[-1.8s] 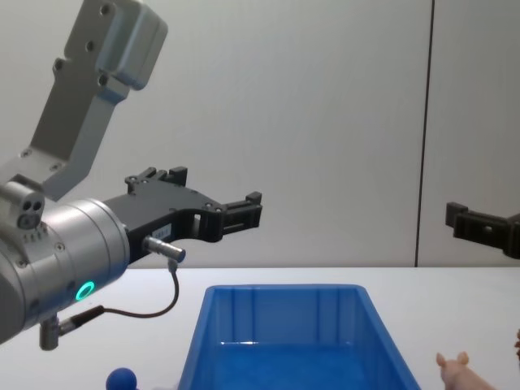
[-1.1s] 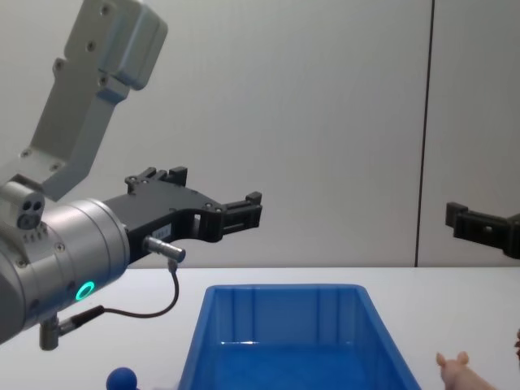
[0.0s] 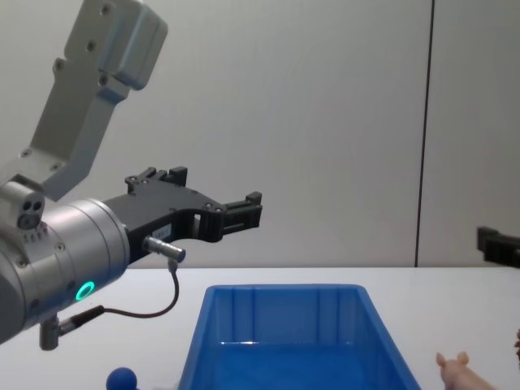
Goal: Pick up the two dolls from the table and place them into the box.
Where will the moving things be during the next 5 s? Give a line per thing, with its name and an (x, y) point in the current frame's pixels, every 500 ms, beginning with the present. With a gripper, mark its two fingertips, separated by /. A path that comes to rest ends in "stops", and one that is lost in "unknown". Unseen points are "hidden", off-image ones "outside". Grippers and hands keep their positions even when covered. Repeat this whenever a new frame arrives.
brown toy lion: (518, 348) (518, 348) (518, 349) (518, 350) (517, 351) (485, 292) (389, 343) (313, 383) hidden hidden hidden
right gripper: (483, 238)/(518, 225) outside outside outside outside (482, 302)/(514, 292) (384, 279)/(423, 267) (314, 264)/(360, 250) (353, 280)/(410, 264) (392, 296)/(460, 279) (428, 322)/(503, 305)

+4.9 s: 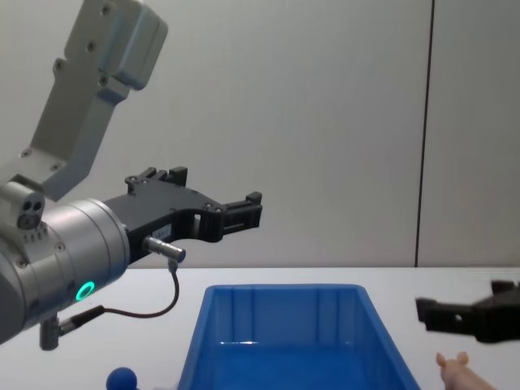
pink toy pig: (467, 383) (467, 383) (467, 383) (472, 374) (459, 308) (397, 251) (277, 339) (250, 364) stops
left gripper: (180, 173)/(255, 199) (180, 173)/(255, 199) (180, 173)/(255, 199) (180, 173)/(255, 199) (180, 173)/(255, 199) (180, 173)/(255, 199) (180, 173)/(255, 199) (180, 173)/(255, 199) (180, 173)/(255, 199) (150, 202)/(225, 227) (119, 231)/(195, 254)
right gripper: (423, 309)/(500, 290) (446, 374)/(517, 363) outside (469, 388)/(513, 388) (451, 332)/(497, 324) (388, 277)/(434, 268) (339, 269)/(397, 252) (374, 265)/(442, 247) (427, 260)/(505, 243) (440, 258)/(512, 241) (453, 255)/(518, 240)

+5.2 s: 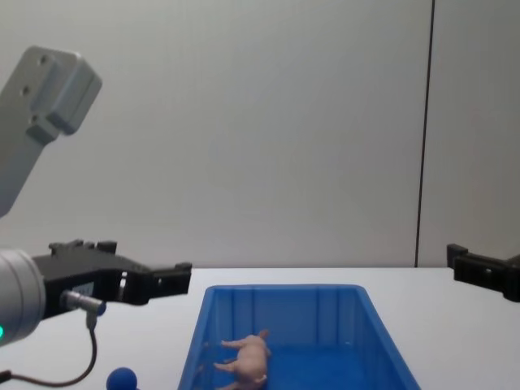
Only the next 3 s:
blue toy duck: (122, 386) (122, 386) (122, 385) (125, 383) (132, 357) (164, 280) (208, 234)
left gripper: (109, 248)/(185, 270) (104, 295)/(176, 317) (102, 337)/(165, 356) (110, 354)/(152, 367) (119, 337)/(148, 344) (151, 258)/(178, 263) (194, 212)/(219, 217)

